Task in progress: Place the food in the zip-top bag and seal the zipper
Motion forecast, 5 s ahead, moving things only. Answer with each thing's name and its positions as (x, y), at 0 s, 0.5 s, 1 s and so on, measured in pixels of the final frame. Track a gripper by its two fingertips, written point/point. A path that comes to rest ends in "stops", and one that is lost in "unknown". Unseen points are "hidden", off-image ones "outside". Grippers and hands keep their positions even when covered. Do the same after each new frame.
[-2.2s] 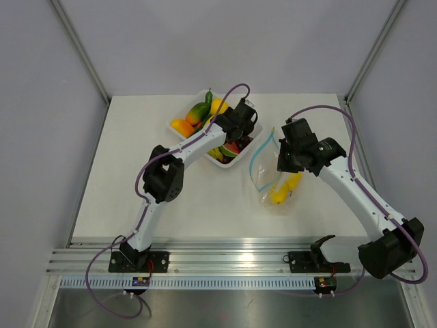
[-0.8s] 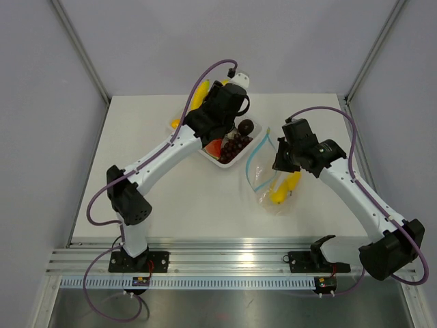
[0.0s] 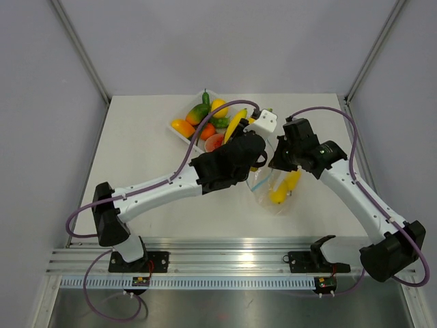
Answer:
clear zip-top bag with blue zipper: (272, 176) (272, 177) (268, 180) (270, 189) (271, 194) (271, 188) (271, 190) (272, 191) (285, 195) (269, 187) (258, 185)
yellow banana bunch: (246, 127) (253, 140) (255, 143) (260, 160) (261, 170) (260, 176) (259, 174) (259, 174) (273, 180) (264, 176) (253, 177)
oblong yellow fruit: (279, 194) (276, 195) (261, 200) (264, 209) (267, 213) (278, 203) (276, 208) (275, 208) (289, 220) (269, 209) (253, 207)
yellow pear-like fruit: (292, 180) (287, 181) (279, 186) (282, 197) (285, 203) (287, 193) (290, 192) (291, 191) (311, 205) (289, 197) (270, 192)
robot's left gripper: (241, 130)/(250, 134) (248, 142)/(257, 146) (249, 144)/(259, 148) (251, 157)/(260, 161) (250, 160)/(258, 164) (246, 151)/(267, 166) (209, 143)/(223, 146) (228, 166)/(241, 167) (246, 171)/(255, 172) (252, 175)/(257, 176) (241, 173)/(250, 177)
robot's right gripper: (270, 165)/(270, 165) (268, 166)/(268, 166) (264, 163)/(264, 163) (268, 160)/(268, 160) (268, 163)/(268, 163) (270, 163)/(270, 163) (269, 162)/(269, 162) (265, 162)/(265, 162) stops

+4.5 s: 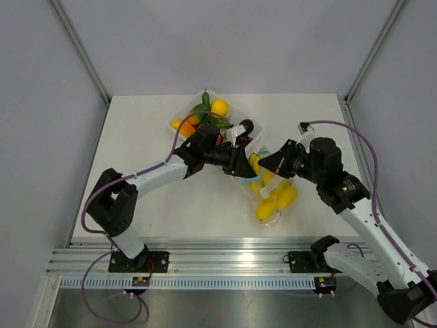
clear zip-top bag with blue zipper: (268, 187) (257, 185) (263, 187) (263, 185) (262, 176) (261, 166) (265, 165) (263, 171) (262, 174) (266, 179) (267, 182)
yellow banana bunch: (263, 176) (253, 177) (256, 178) (256, 180) (257, 173) (258, 165) (267, 167) (264, 172) (263, 173) (269, 178) (270, 182)
oblong yellow fruit: (267, 208) (252, 207) (263, 209) (268, 208) (260, 203) (251, 198) (275, 197) (268, 202) (265, 205) (277, 208) (284, 210)
yellow pear-like fruit: (287, 196) (269, 191) (282, 195) (283, 189) (269, 187) (254, 185) (273, 183) (269, 189) (267, 191) hidden hidden
robot's left gripper: (252, 175)/(257, 177) (241, 172)/(249, 176) (224, 166)/(236, 170) (228, 174)/(236, 175) (236, 173)/(236, 173) (244, 157)/(244, 157) (246, 152)/(246, 152) (248, 170)/(248, 170) (249, 166)/(249, 166) (252, 162)/(252, 162) (240, 169)/(250, 172)
robot's right gripper: (260, 161)/(260, 161) (263, 163)/(263, 163) (263, 163)/(263, 163) (264, 164)/(264, 164) (266, 164)/(266, 164) (282, 159)/(282, 159) (288, 147)/(288, 147) (284, 165)/(287, 166) (282, 165)/(282, 165) (289, 154)/(289, 154) (280, 169)/(280, 169)

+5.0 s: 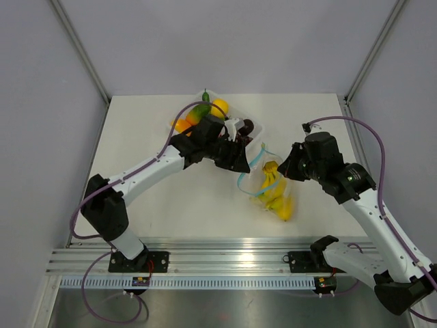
round yellow apple: (219, 108) (219, 108) (219, 108) hidden hidden hidden hidden (231, 128) (239, 157) (253, 171) (257, 177)
robot's left gripper: (238, 167)/(249, 170) (204, 110)/(223, 110) (203, 110)/(223, 114) (209, 104)/(229, 110) (212, 106)/(230, 111) (214, 107)/(228, 112) (219, 106)/(234, 111) (221, 125)/(236, 132) (235, 157)/(248, 163) (246, 165)/(265, 172) (237, 157)/(249, 165)
robot's right gripper: (279, 168)/(279, 168) (276, 166)/(276, 166) (274, 166)/(274, 166) (271, 164)/(271, 164) stops

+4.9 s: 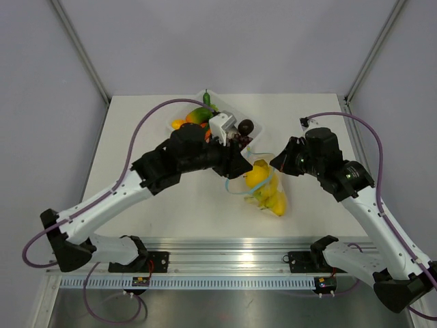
clear zip-top bag with blue zipper: (259, 182) (260, 184) (262, 184) (252, 180) (249, 179) (247, 178) (246, 178) (246, 178) (247, 179) (252, 182) (251, 186)
yellow banana bunch: (263, 183) (264, 185) (264, 186) (252, 182) (250, 181) (248, 181) (247, 181) (247, 181) (248, 181) (254, 187) (252, 190)
round yellow apple: (257, 177) (255, 180) (258, 180) (247, 175) (243, 172) (242, 171) (242, 169) (242, 169) (244, 171) (248, 176) (246, 179)
oblong yellow fruit: (278, 206) (279, 206) (281, 208) (248, 207) (247, 207) (247, 206) (247, 206) (247, 206) (249, 206) (263, 210) (264, 212)
robot's left gripper: (243, 160)/(253, 166) (227, 173)/(246, 180) (246, 174)/(246, 174) (240, 161)/(240, 161) (237, 160)/(237, 160) (239, 157)/(239, 157) (239, 156)/(239, 156) (237, 155)/(237, 155) (227, 157)/(246, 149) (201, 137)/(221, 145) (216, 152)/(223, 171)
robot's right gripper: (272, 162)/(272, 162) (273, 163)/(273, 163) (273, 168)/(275, 169) (263, 168)/(282, 167) (261, 180)/(280, 177) (250, 178)/(270, 172) (242, 181)/(262, 171) (242, 186)/(264, 176) (256, 179)/(259, 178) (265, 181)/(265, 181) (261, 185)/(261, 185)

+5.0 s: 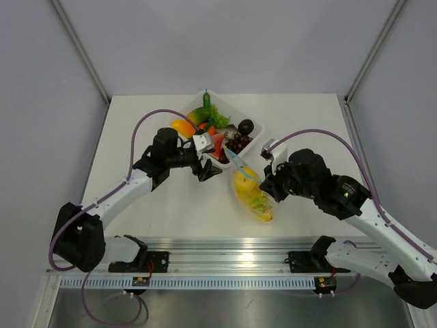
clear zip-top bag with blue zipper: (251, 186) (251, 186) (251, 187) (242, 182) (238, 186) (238, 189) stops
yellow banana bunch: (252, 190) (251, 191) (251, 191) (245, 187) (239, 189) (236, 192) stops
round yellow apple: (246, 180) (245, 181) (244, 181) (236, 180) (232, 189) (229, 195) (230, 192) (231, 189) (231, 189) (231, 191) (230, 192)
oblong yellow fruit: (264, 213) (264, 213) (264, 212) (238, 198) (230, 199) hidden hidden (227, 199) stops
yellow pear-like fruit: hidden hidden hidden (218, 182) (213, 187) (214, 189) (211, 193) stops
robot's left gripper: (216, 152)/(223, 171) (227, 149)/(229, 166) (229, 159)/(229, 159) (226, 159)/(226, 159) (217, 170)/(217, 170) (211, 180)/(211, 180) (211, 180)/(211, 180) (211, 180)/(211, 180) (211, 180)/(211, 180) (209, 180)/(209, 180) (208, 177)/(208, 177)
robot's right gripper: (261, 185)/(261, 185) (260, 187)/(260, 187) (261, 186)/(261, 186) (258, 178)/(265, 171) (230, 167)/(236, 157) (211, 167)/(216, 155) (207, 174)/(210, 162) (205, 171)/(207, 164) (204, 169)/(205, 167) (203, 168)/(204, 167) (208, 169)/(208, 168)

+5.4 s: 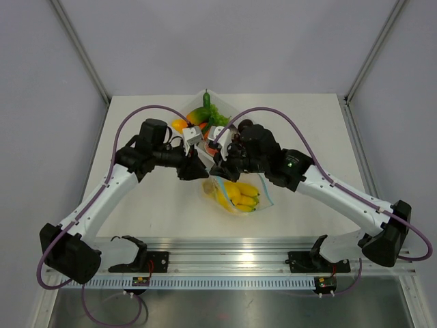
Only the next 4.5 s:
clear zip-top bag with blue zipper: (236, 192) (235, 194) (234, 195) (235, 196) (236, 193) (226, 184) (222, 181) (223, 179) (278, 177) (295, 176)
yellow banana bunch: (234, 195) (234, 197) (234, 199) (234, 199) (234, 196) (225, 190) (222, 188) (224, 187) (284, 185) (296, 177)
round yellow apple: (229, 194) (226, 197) (225, 198) (225, 199) (228, 191) (220, 184) (214, 179) (215, 177) (268, 174) (293, 167)
oblong yellow fruit: hidden hidden hidden hidden (231, 204) (226, 199) (222, 196) (221, 195) (297, 201) (297, 199)
yellow pear-like fruit: (210, 189) (210, 189) (210, 189) (210, 189) (211, 190) (205, 183) (201, 180) (203, 182) (270, 195) hidden
robot's left gripper: (208, 170)/(209, 175) (209, 171)/(211, 178) (212, 177)/(212, 177) (211, 177)/(211, 177) (209, 170)/(209, 170) (196, 157)/(196, 157) (187, 150)/(187, 150) (187, 145)/(187, 145) (226, 137)/(226, 137) (241, 133)/(241, 133)
robot's right gripper: (211, 171)/(211, 170) (212, 172)/(212, 171) (211, 173)/(211, 172) (212, 174)/(212, 173) (219, 175)/(219, 174) (231, 181)/(231, 180) (248, 191)/(248, 190) (257, 191)/(258, 190) (296, 160)/(297, 159) (306, 140)/(307, 140)

